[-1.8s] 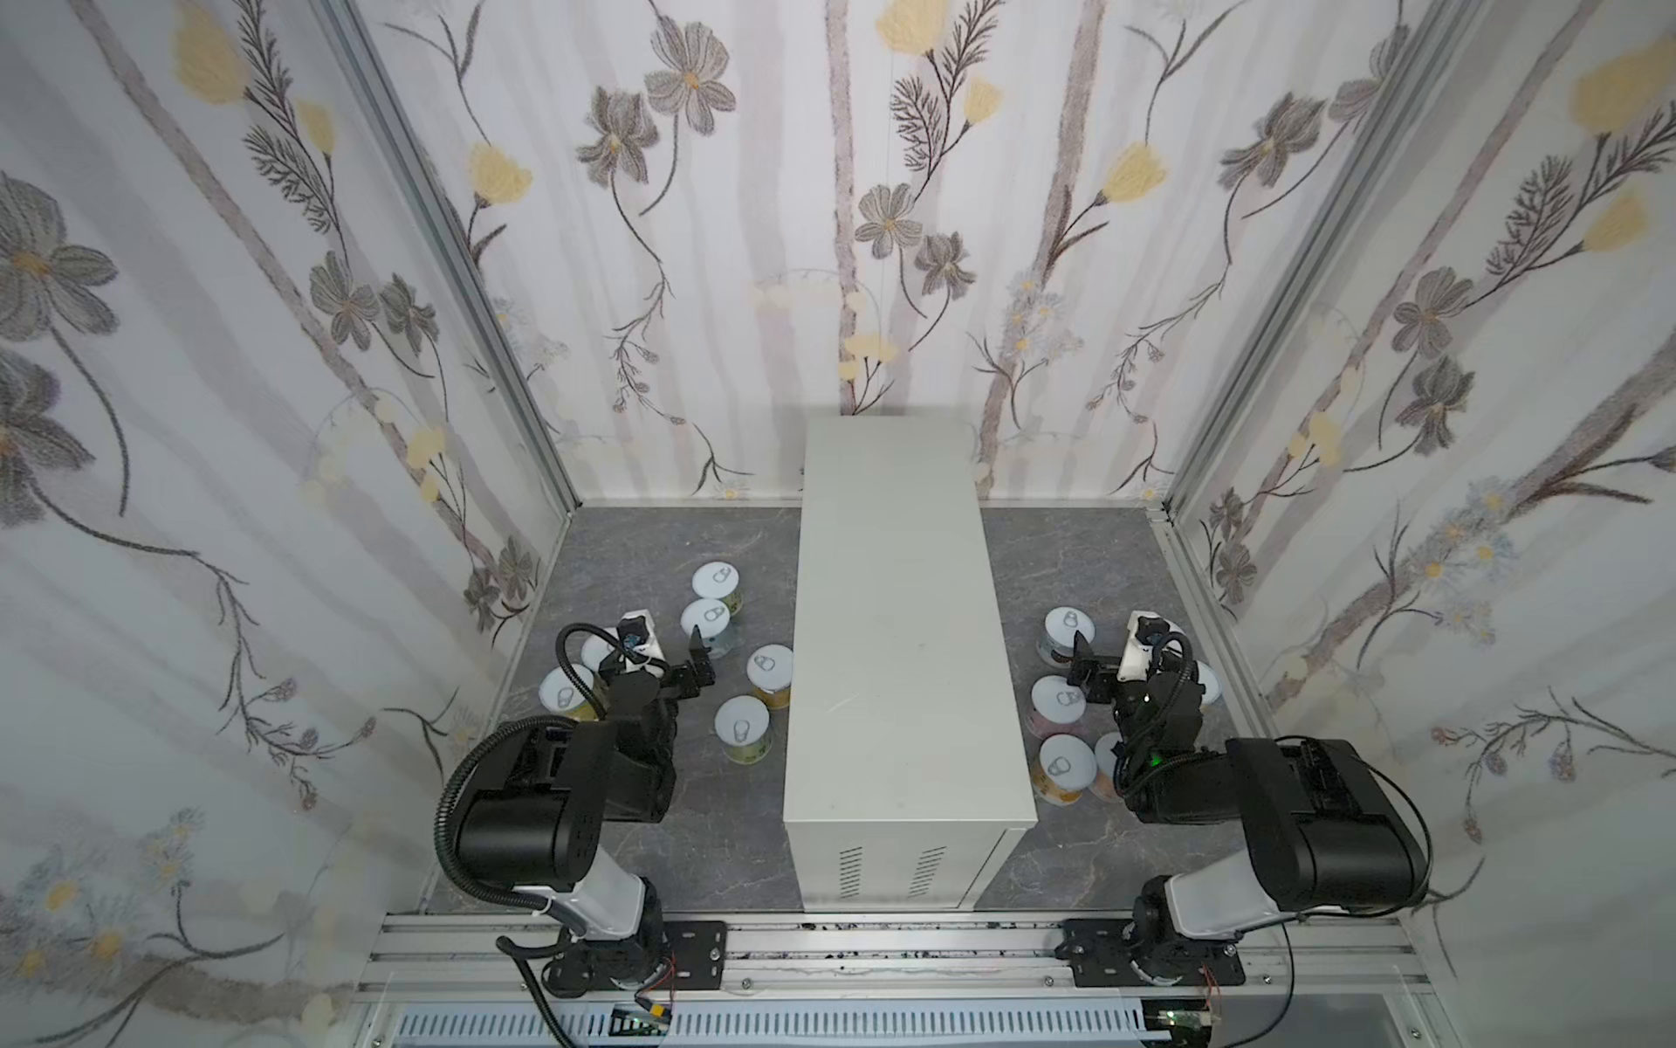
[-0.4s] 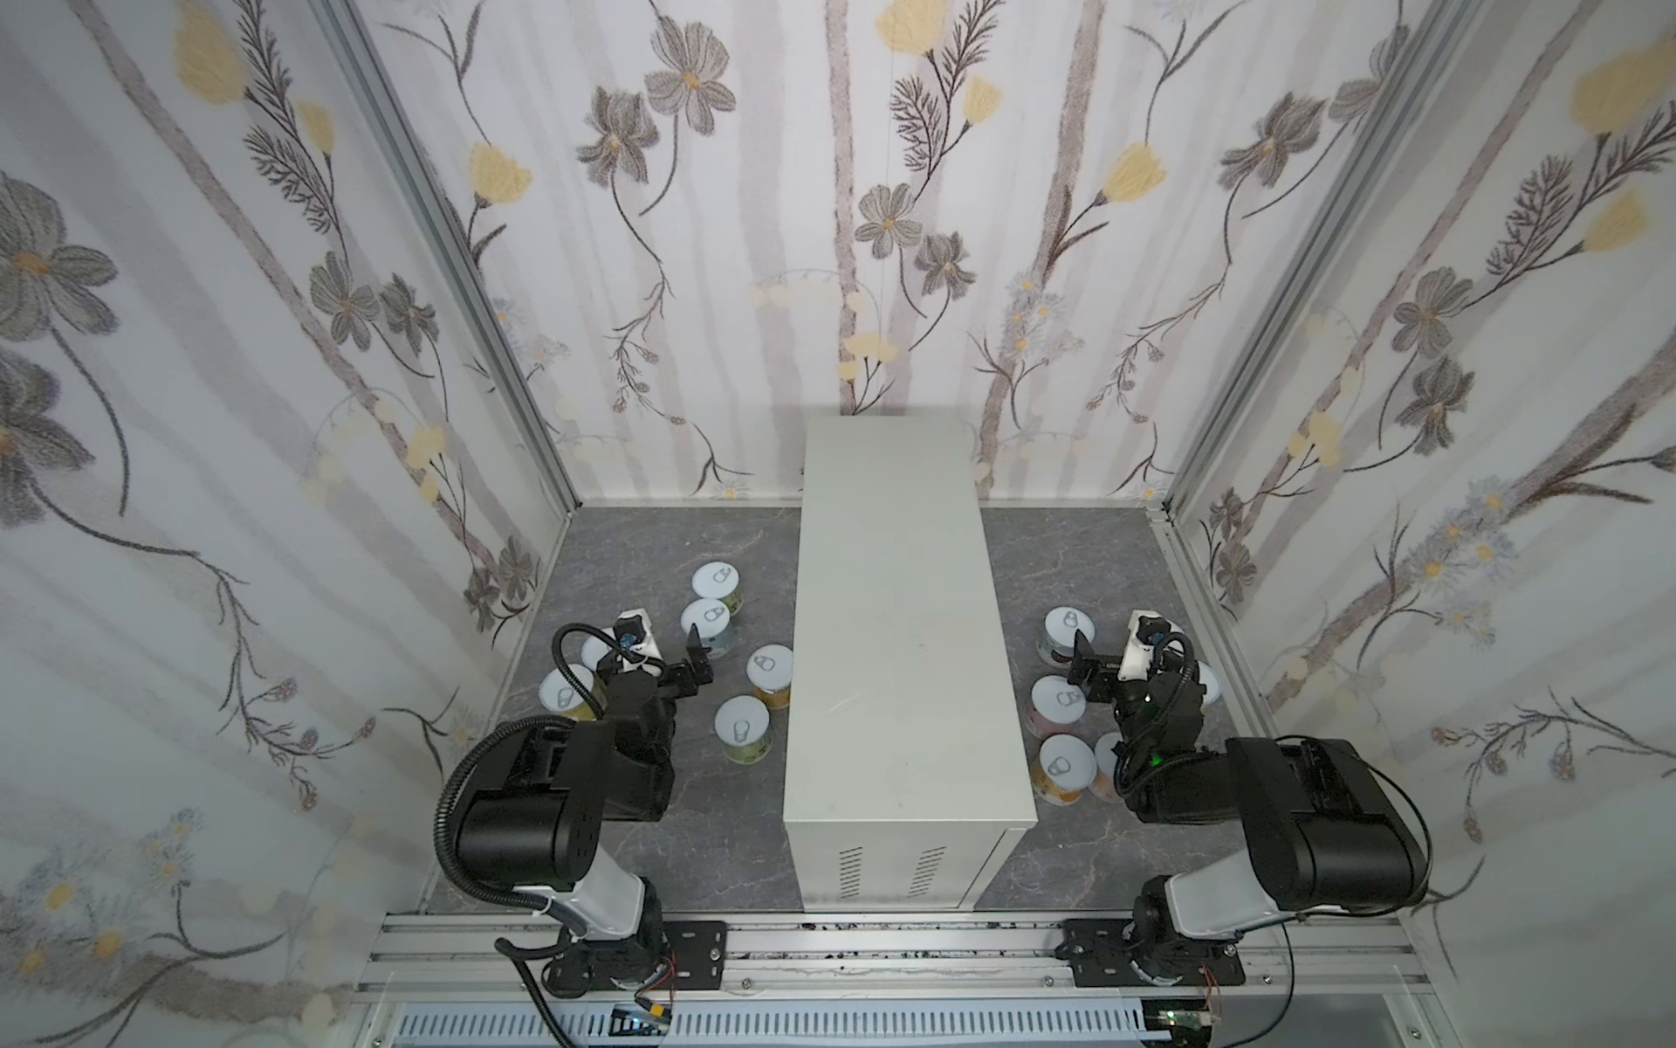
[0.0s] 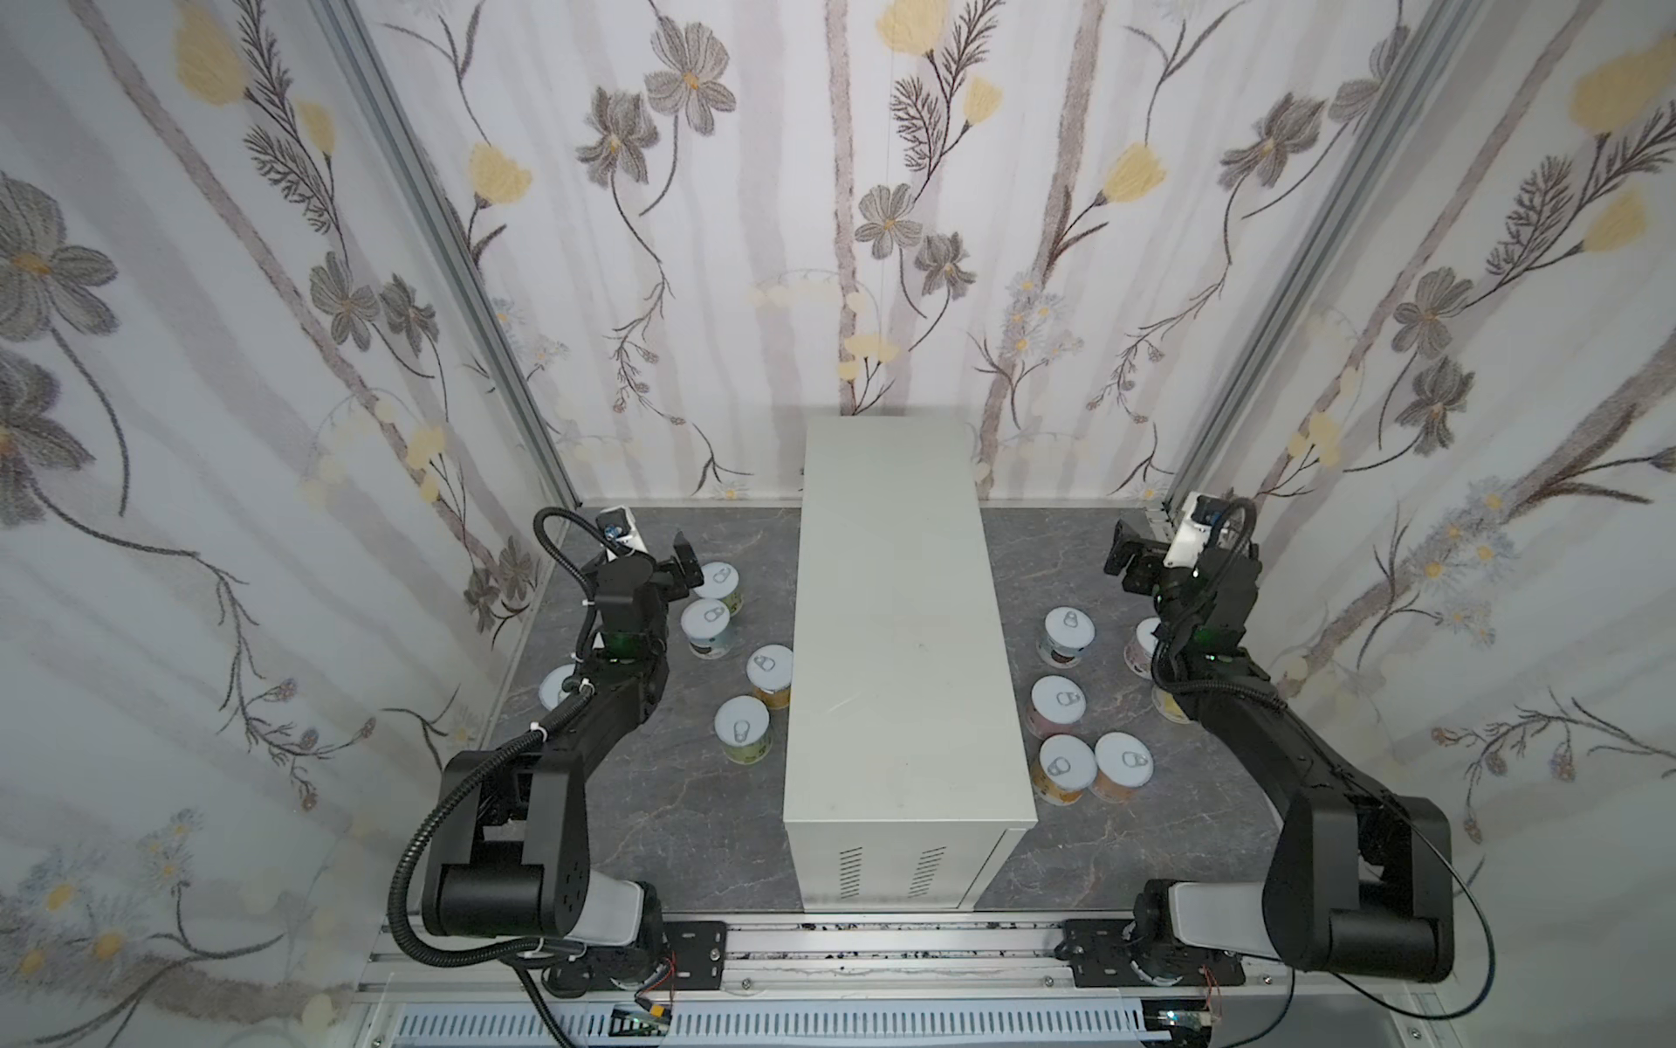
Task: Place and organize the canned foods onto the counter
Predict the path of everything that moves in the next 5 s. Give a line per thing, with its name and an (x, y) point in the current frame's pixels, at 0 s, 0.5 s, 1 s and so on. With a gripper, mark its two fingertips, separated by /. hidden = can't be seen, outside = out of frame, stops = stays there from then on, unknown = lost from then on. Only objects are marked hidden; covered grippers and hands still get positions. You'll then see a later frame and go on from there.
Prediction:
light blue can: (1066, 637) (1066, 637) (1066, 637) (1066, 637) (1066, 637) (1073, 622) (1074, 555) (1023, 478) (970, 477) (951, 479) (948, 479)
robot's left gripper: (608, 551)/(674, 533) (646, 513)/(716, 510) (666, 542)/(735, 547) (678, 542)/(746, 549) (672, 540)/(743, 550) (665, 534)/(739, 544) (647, 502)/(730, 514) (725, 469)/(804, 501) (816, 494)/(883, 542) (836, 511)/(898, 563) (821, 518)/(885, 570)
robot's right gripper: (1119, 523)/(1188, 535) (1059, 575)/(1116, 588) (1035, 617)/(1092, 625) (1045, 630)/(1099, 636) (1044, 626)/(1090, 630) (1047, 625)/(1088, 629) (1074, 524)/(1124, 529) (1001, 457)/(1056, 448) (942, 471)/(992, 453) (917, 472)/(968, 450) (911, 493)/(974, 463)

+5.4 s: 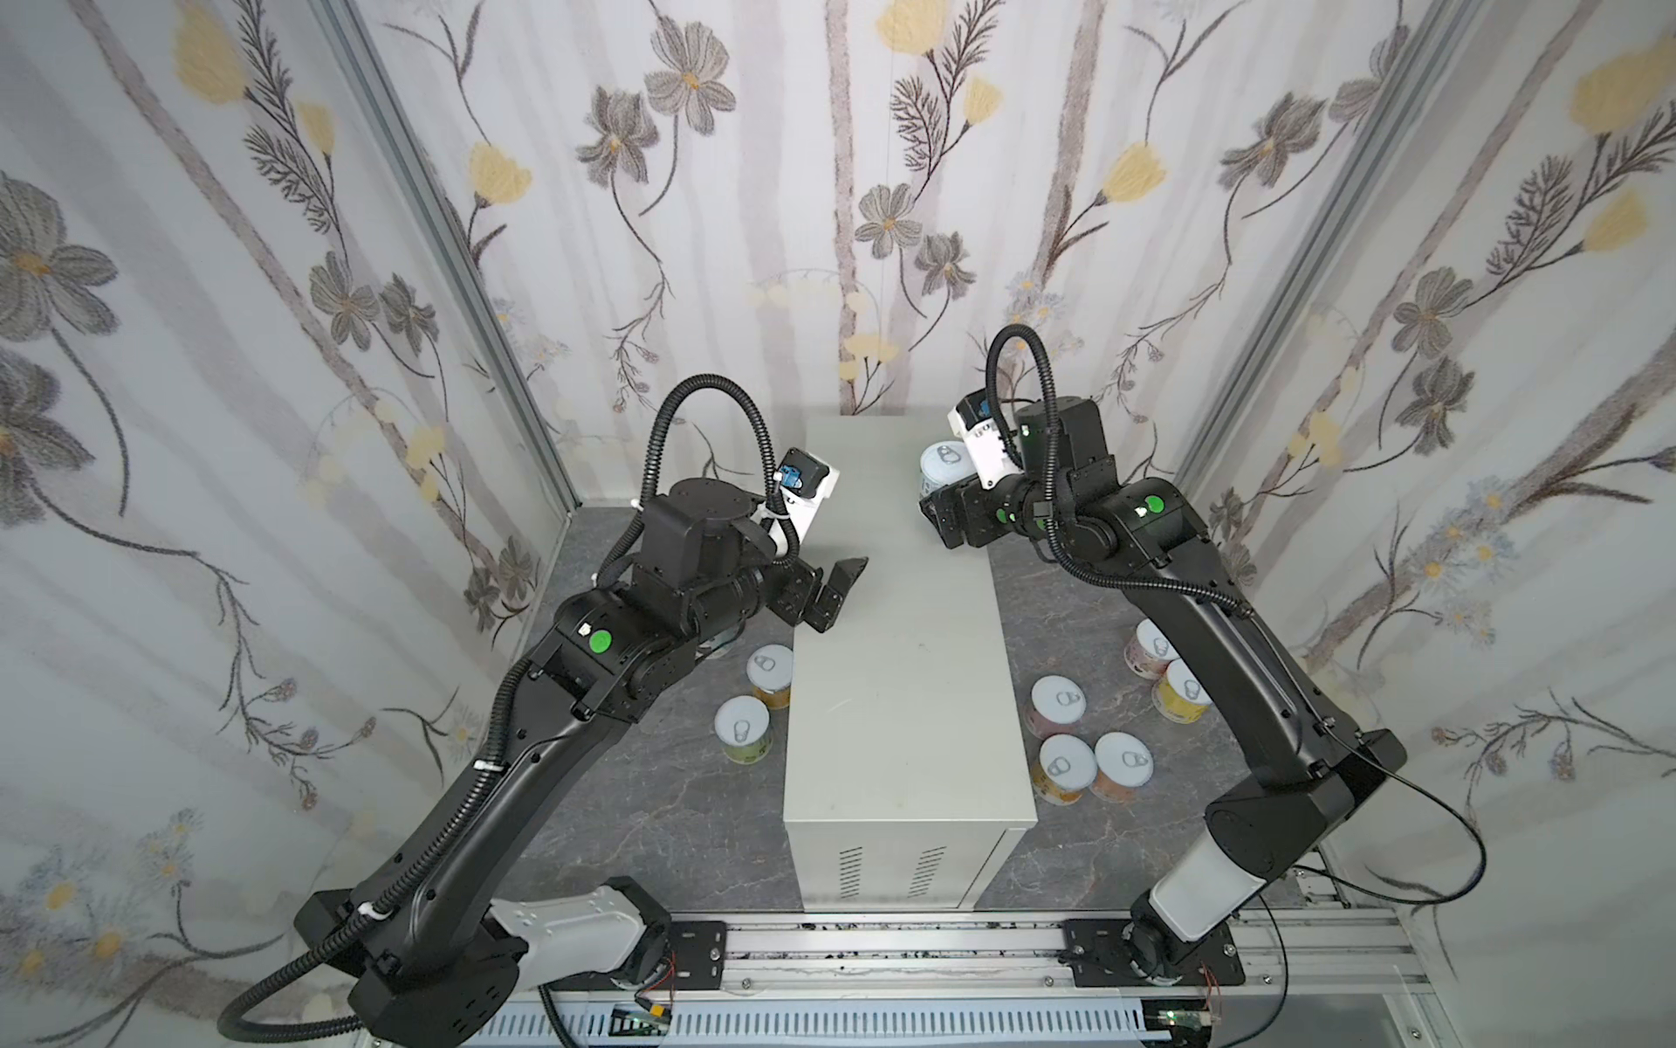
light blue can: (948, 479) (940, 458) (924, 434) stops
robot's left gripper: (794, 511)/(864, 563) (784, 512)/(859, 558) (770, 507)/(848, 549) (763, 506)/(843, 548) (753, 508)/(834, 549) (699, 507)/(788, 538) (650, 550)/(726, 552) (668, 574)/(733, 574) (686, 564)/(745, 564) (693, 595)/(742, 595) (695, 595)/(735, 594)
robot's right gripper: (925, 504)/(983, 477) (923, 475)/(971, 455) (900, 447)/(945, 429) (896, 435)/(942, 418) (895, 439)/(943, 419) (893, 460)/(955, 431) (948, 487)/(1017, 454) (936, 475)/(1000, 435) (907, 505)/(964, 466) (911, 495)/(970, 457) (926, 538)/(981, 498)

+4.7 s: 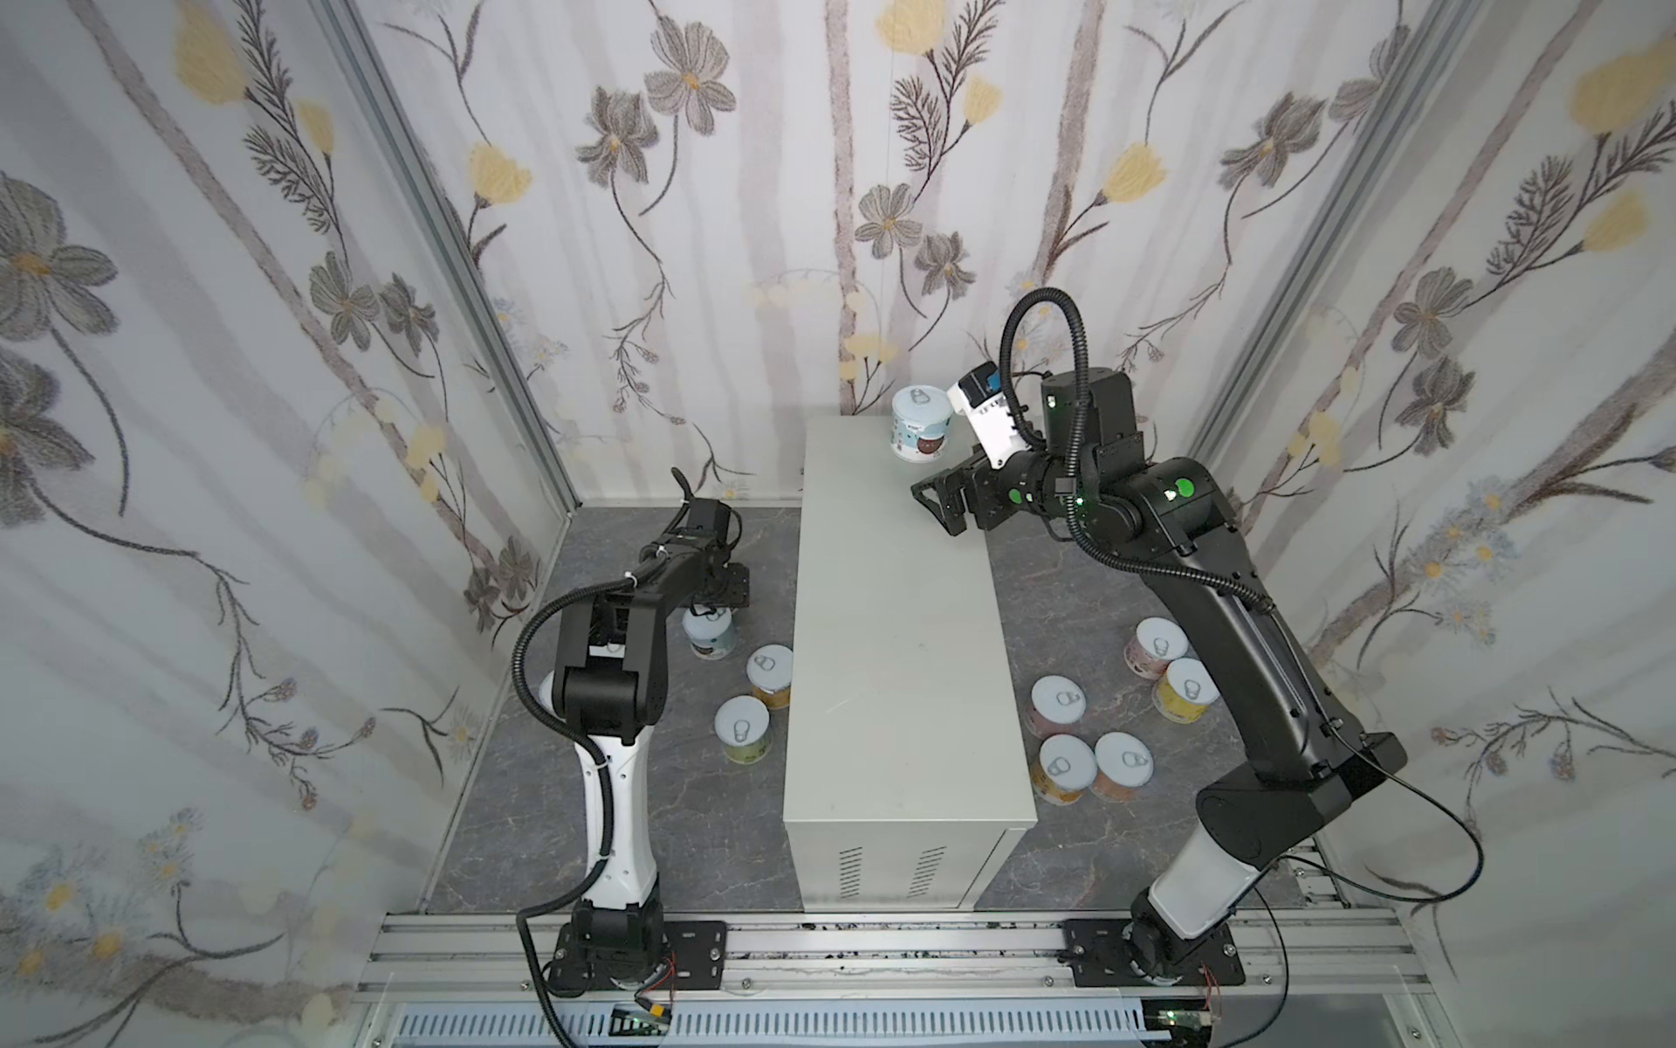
green can: (717, 589) (709, 561) (705, 474) (768, 452) (802, 450) (816, 462) (830, 475) (835, 477) (843, 456) (846, 432) (854, 426)
robot's left gripper: (698, 596)/(738, 595) (688, 581)/(730, 581) (666, 469)/(717, 471) (745, 436)/(799, 452) (808, 456)/(855, 477) (822, 461)/(876, 486) (787, 457)/(848, 486) (798, 476)/(844, 499) (814, 468)/(848, 484) (813, 445)/(846, 460) (822, 435)/(849, 449)
robot's right gripper: (915, 490)/(974, 453) (930, 549)/(985, 508) (936, 527)/(992, 488) (918, 474)/(973, 435) (914, 469)/(969, 430) (913, 477)/(966, 437) (915, 476)/(969, 436) (907, 458)/(960, 417) stops

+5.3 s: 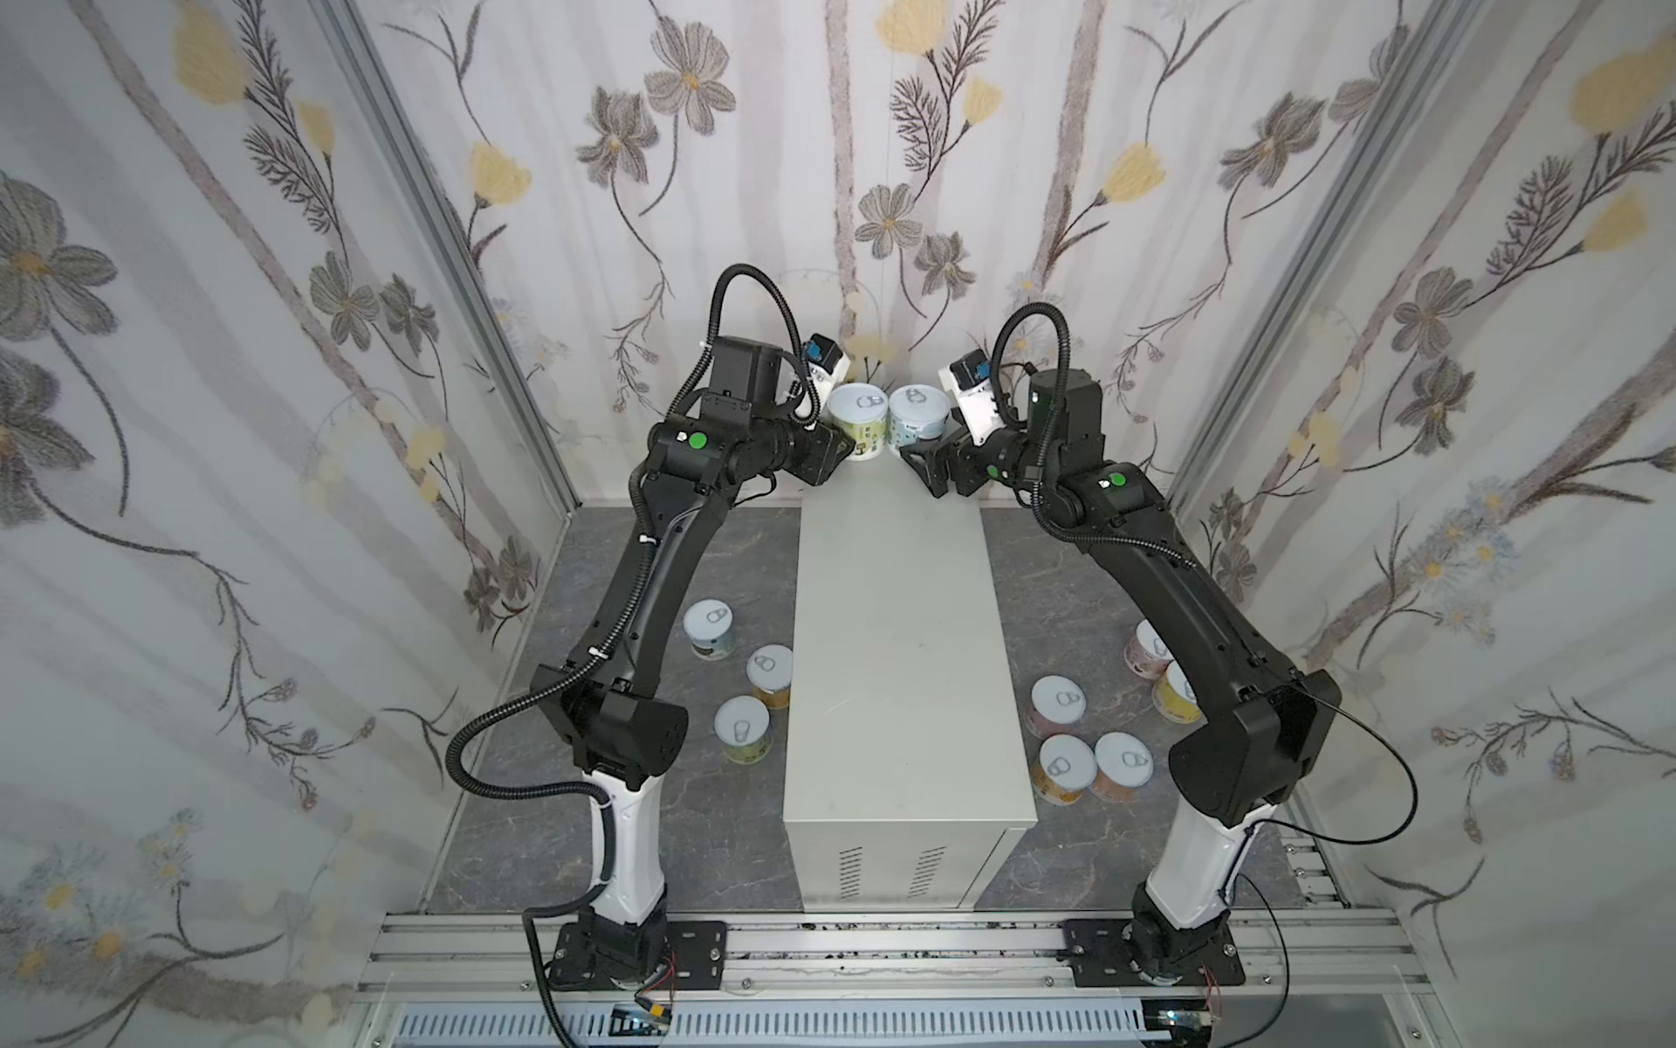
yellow can: (1186, 689) (1186, 689) (1186, 689) (1186, 689) (1186, 689) (1186, 689) (1185, 689) (1178, 689) (1162, 667) (1134, 567) (1051, 506)
robot's left gripper: (832, 432)/(855, 445) (834, 432)/(859, 446) (809, 405)/(858, 434) (763, 368)/(826, 408) (741, 385)/(807, 426) (728, 400)/(794, 443) (722, 407)/(789, 449) (725, 410)/(792, 452) (724, 413)/(791, 455) (727, 413)/(793, 458) (745, 420)/(807, 469)
robot's right gripper: (904, 450)/(954, 413) (903, 451)/(952, 415) (921, 461)/(974, 422) (1076, 517)/(1155, 523) (1188, 641)/(1254, 692) (1174, 671)/(1240, 707) (1155, 680)/(1215, 708) (1152, 678)/(1201, 700) (1138, 667)/(1182, 682) (1119, 568)/(1167, 580) (1024, 483)/(1070, 483)

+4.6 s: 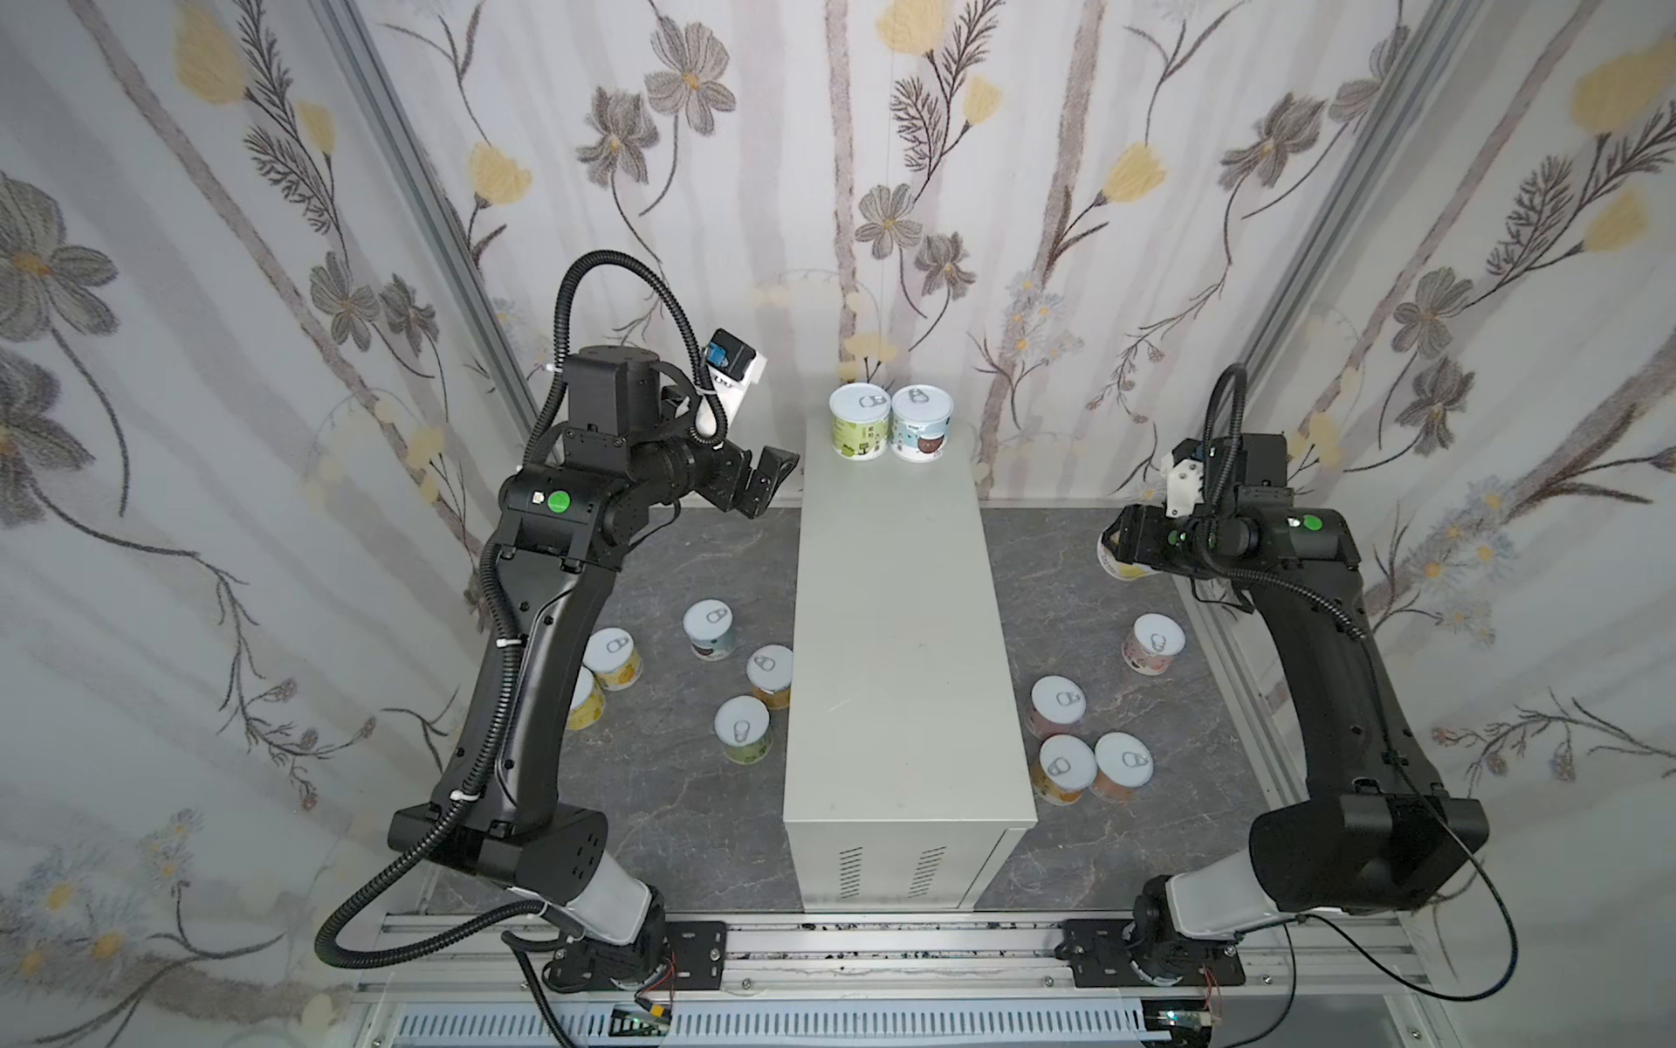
yellow can: (1129, 548) (1032, 495) (993, 503) (959, 503) (954, 503) (951, 505) (951, 508) (954, 509) (956, 511) (955, 508) (950, 495)
robot's left gripper: (731, 414)/(796, 459) (746, 422)/(807, 471) (749, 435)/(810, 487) (761, 441)/(821, 496) (788, 450)/(843, 508) (852, 492)/(896, 551) (876, 497)/(917, 558) (861, 494)/(906, 557) (795, 458)/(855, 519) (758, 459)/(821, 515) (745, 463)/(808, 517)
robot's right gripper: (1107, 536)/(1155, 546) (1013, 488)/(1058, 486) (971, 501)/(1015, 492) (939, 503)/(982, 488) (927, 504)/(971, 488) (924, 515)/(972, 496) (915, 518)/(968, 496) (923, 521)/(986, 490) (947, 547)/(1012, 513) (936, 522)/(990, 495) (927, 502)/(976, 478)

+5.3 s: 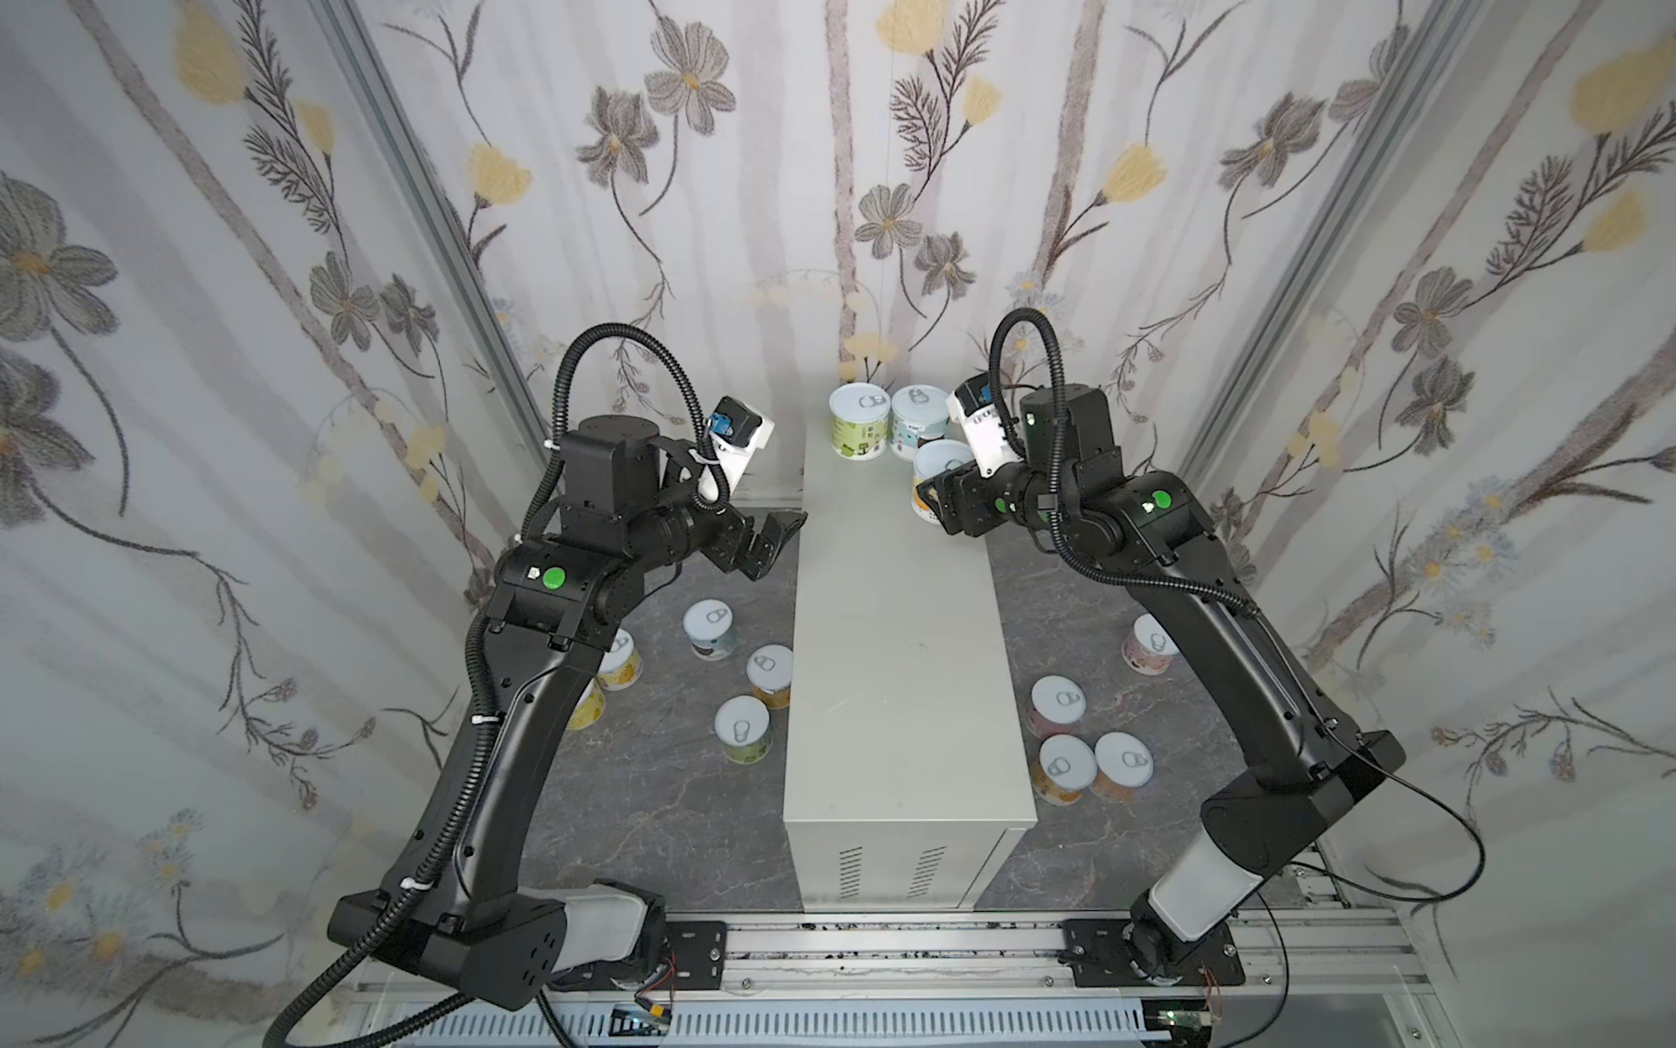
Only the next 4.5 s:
robot's left gripper: (740, 464)/(804, 517) (740, 465)/(803, 516) (740, 464)/(803, 515) (742, 464)/(804, 514) (742, 461)/(805, 511) (740, 462)/(803, 513) (654, 541)/(725, 557) (657, 617)/(719, 607) (686, 611)/(743, 604) (693, 636)/(749, 636)
robot's right gripper: (923, 489)/(972, 466) (917, 476)/(964, 454) (911, 472)/(957, 450) (907, 470)/(952, 448) (904, 470)/(951, 447) (897, 495)/(954, 466) (920, 505)/(982, 470) (1031, 503)/(1104, 482) (1045, 518)/(1117, 502) (1032, 519)/(1100, 503)

